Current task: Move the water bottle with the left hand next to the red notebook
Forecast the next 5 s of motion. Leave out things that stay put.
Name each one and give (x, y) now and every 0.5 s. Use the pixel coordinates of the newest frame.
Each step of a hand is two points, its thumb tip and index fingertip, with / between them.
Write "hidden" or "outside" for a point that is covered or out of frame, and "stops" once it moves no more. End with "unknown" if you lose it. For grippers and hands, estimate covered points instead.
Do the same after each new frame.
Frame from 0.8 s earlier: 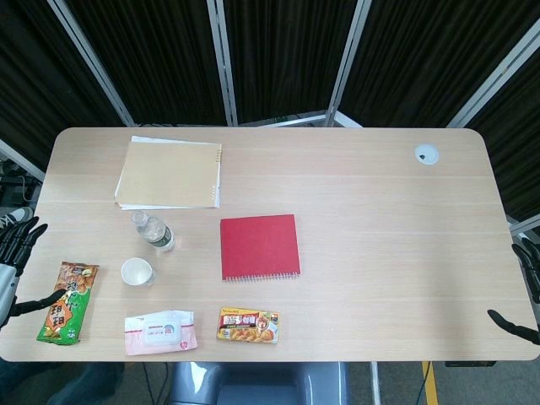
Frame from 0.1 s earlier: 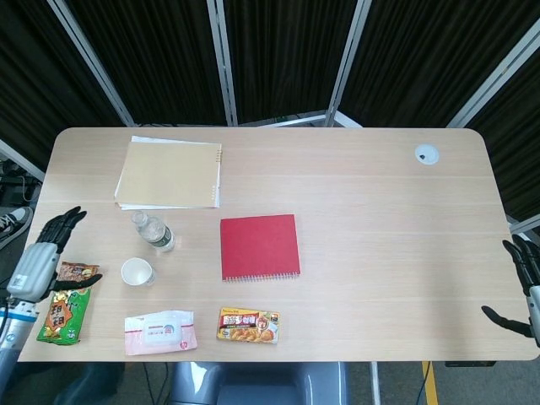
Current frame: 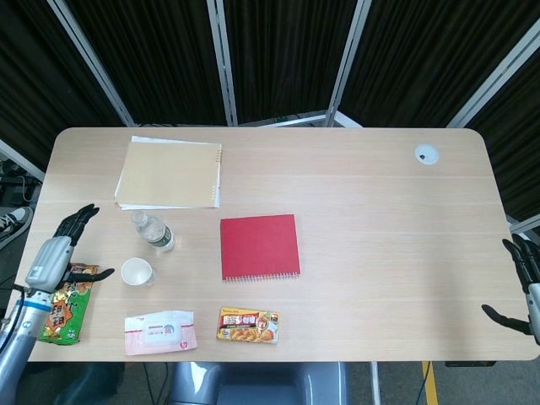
clear plastic water bottle: (154, 232) (154, 232) (154, 232) (154, 232) (156, 230) (161, 224) (157, 211) (134, 217) (111, 231) (96, 235) (84, 230)
left robot hand: (115, 270)/(100, 208) (137, 261)/(121, 204) (151, 250)/(136, 197) (163, 242)/(151, 192) (171, 236)/(165, 197) (177, 228)/(176, 213) (173, 217)/(173, 210) (147, 227)/(148, 207) (120, 245)/(127, 219) (102, 250)/(112, 224) (89, 248)/(104, 222)
right robot hand: (482, 305)/(502, 239) (483, 302)/(505, 236) (485, 301)/(505, 236) (487, 299)/(506, 235) (489, 298)/(509, 235) (489, 298)/(509, 235) (490, 299)/(509, 236) (490, 300)/(510, 237) (495, 302)/(517, 238) stops

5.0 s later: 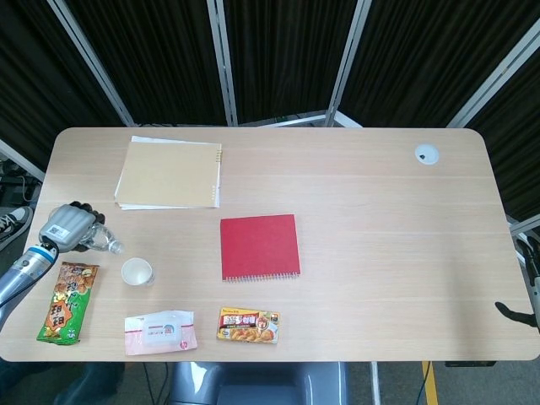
clear plastic water bottle: (84, 230) (88, 230) (89, 231) (93, 235) (104, 229) (143, 223) (186, 225) (193, 233) (194, 239) (194, 243) (194, 244)
left robot hand: (89, 248)/(104, 222) (92, 248)/(108, 224) (93, 249)/(109, 226) (96, 251)/(111, 227) (115, 241)/(121, 222) (159, 231)/(161, 221) (202, 230)/(202, 225) (209, 238)/(209, 232) (210, 246)/(209, 221) (209, 251)/(205, 210) (192, 249)/(185, 200)

